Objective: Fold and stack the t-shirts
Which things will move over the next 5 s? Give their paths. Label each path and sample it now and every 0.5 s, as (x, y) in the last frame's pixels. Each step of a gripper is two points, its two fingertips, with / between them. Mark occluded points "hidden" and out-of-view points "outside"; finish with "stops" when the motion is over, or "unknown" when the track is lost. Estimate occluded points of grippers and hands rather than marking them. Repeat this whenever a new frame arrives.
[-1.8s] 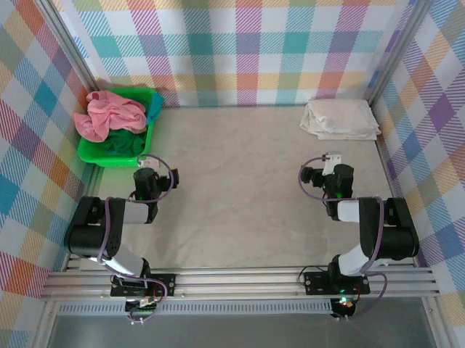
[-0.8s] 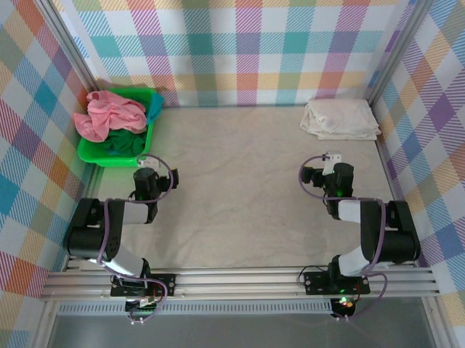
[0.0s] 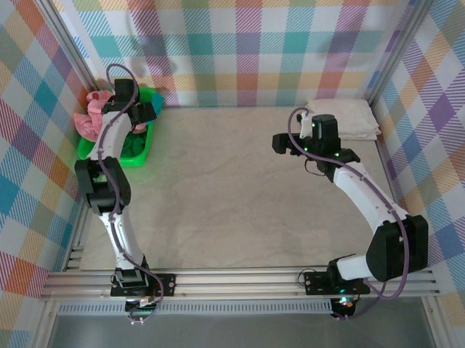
pink t-shirt: (109, 115) (119, 109) (130, 102) (172, 106) (231, 163) (241, 176) (242, 175) (237, 175) (228, 175) (223, 178) (218, 181)
robot's left gripper: (123, 121)/(146, 114) (123, 124)/(128, 122) (120, 106)/(120, 106) (159, 64)/(159, 64) (193, 129)/(211, 127) (198, 188)/(211, 186) (206, 182)/(206, 182) (188, 165)/(188, 165) (179, 166)/(179, 166) (171, 165)/(171, 165) (164, 167)/(164, 167)
robot's right gripper: (277, 139)/(300, 137) (280, 144)/(304, 142) (279, 145)/(303, 144) (279, 138)/(303, 139) (287, 137)/(312, 141) (276, 173)/(296, 177) (271, 184)/(287, 191) (274, 188)/(275, 188) (269, 194)/(277, 199) (272, 187)/(272, 187) (281, 181)/(282, 181)

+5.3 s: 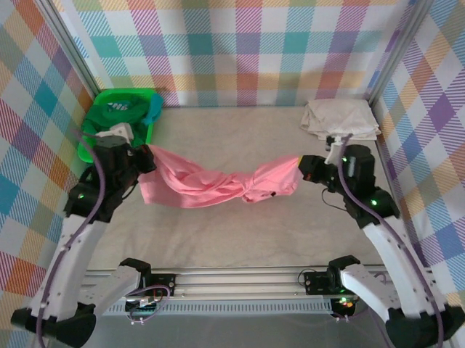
pink t-shirt: (215, 183) (221, 197) (231, 193) (242, 188) (248, 185) (249, 185) (250, 184) (248, 184) (246, 177) (234, 167) (235, 166)
robot's left gripper: (146, 150)/(146, 150) (129, 140)/(129, 140) (148, 149)/(166, 142) (171, 201)/(183, 195) (184, 202)/(196, 196) (194, 201)/(194, 201) (178, 177)/(178, 177) (154, 161)/(154, 161) (128, 129)/(128, 129) (158, 104)/(161, 103) (144, 153)/(161, 145)
robot's right gripper: (299, 159)/(299, 159) (326, 156)/(327, 156) (312, 143)/(312, 143) (312, 146)/(312, 146) (310, 148)/(311, 148) (310, 149)/(310, 149) (316, 154)/(316, 154) (329, 141)/(329, 141) (367, 123)/(368, 123) (297, 65)/(304, 65) (280, 119)/(303, 120)

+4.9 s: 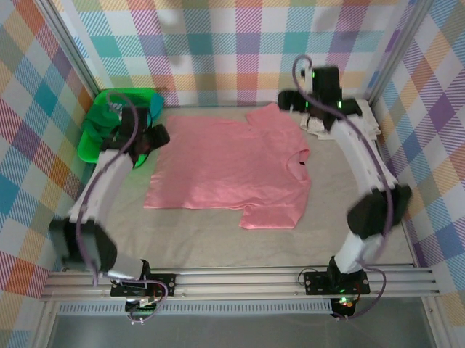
robot's left gripper: (146, 143)/(162, 136) (151, 202)/(166, 194) (138, 205)/(150, 196) (146, 203)/(146, 203) (144, 197)/(144, 197) (145, 200)/(145, 200) (143, 198)/(143, 197) (146, 206)/(146, 206) stops
robot's right gripper: (283, 99)/(306, 100) (290, 193)/(311, 199) (288, 213)/(305, 222) (284, 220)/(296, 226) (283, 217)/(292, 222) (288, 221)/(290, 222) (294, 214)/(295, 214) (294, 210)/(297, 213) (295, 222)/(304, 228) (289, 231)/(295, 236) (290, 232)/(294, 235)

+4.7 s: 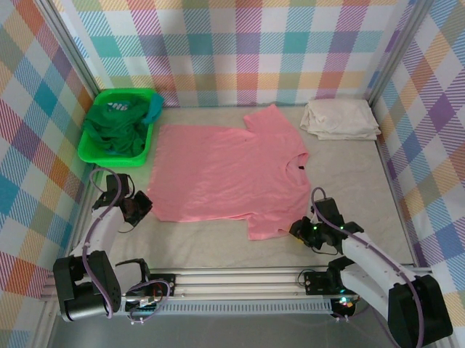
robot's right gripper: (290, 231)/(295, 235) (290, 231)/(293, 233) (283, 205)/(286, 207) (277, 201)/(280, 203) (266, 173)/(270, 175) (293, 191)/(301, 196) (292, 209)/(299, 213) (292, 210)/(298, 213) (287, 208)/(288, 208) (299, 211)/(299, 212) (310, 219)/(310, 220)

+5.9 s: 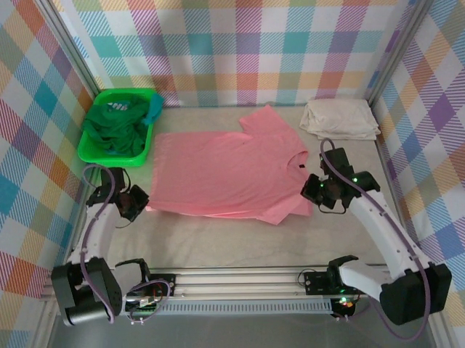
pink t-shirt: (235, 170) (235, 164) (234, 161) (235, 174) (235, 170) (235, 166) (235, 164) (236, 162) (236, 161) (234, 162) (232, 163)
robot's left gripper: (144, 203)/(144, 203) (141, 191)/(141, 191) (142, 181)/(142, 181) (147, 214)/(147, 214) (142, 205)/(143, 205) (143, 193)/(144, 193) (144, 185)/(144, 185) (142, 168)/(152, 163) (148, 201)/(159, 195) (152, 204)/(158, 200) (153, 204)/(154, 203)
robot's right gripper: (306, 194)/(306, 194) (303, 172)/(304, 172) (303, 166)/(304, 166) (314, 215)/(314, 215) (312, 198)/(312, 198) (307, 183)/(308, 183) (306, 172)/(306, 172) (300, 145)/(306, 150) (299, 173)/(307, 178) (291, 183)/(299, 189) (274, 177)/(281, 183)

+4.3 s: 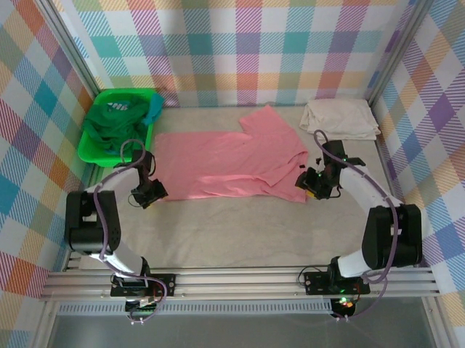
robot's left gripper: (152, 204)/(162, 198) (153, 203)/(153, 203) stops
robot's right gripper: (298, 187)/(306, 192) (280, 177)/(287, 183) (268, 179)/(274, 185) (264, 181)/(266, 183) (266, 185)/(270, 190) (264, 182)/(265, 183) (266, 168)/(266, 168) (253, 145)/(260, 150) (283, 166)/(296, 174) (290, 183)/(299, 189) (294, 182)/(295, 182)

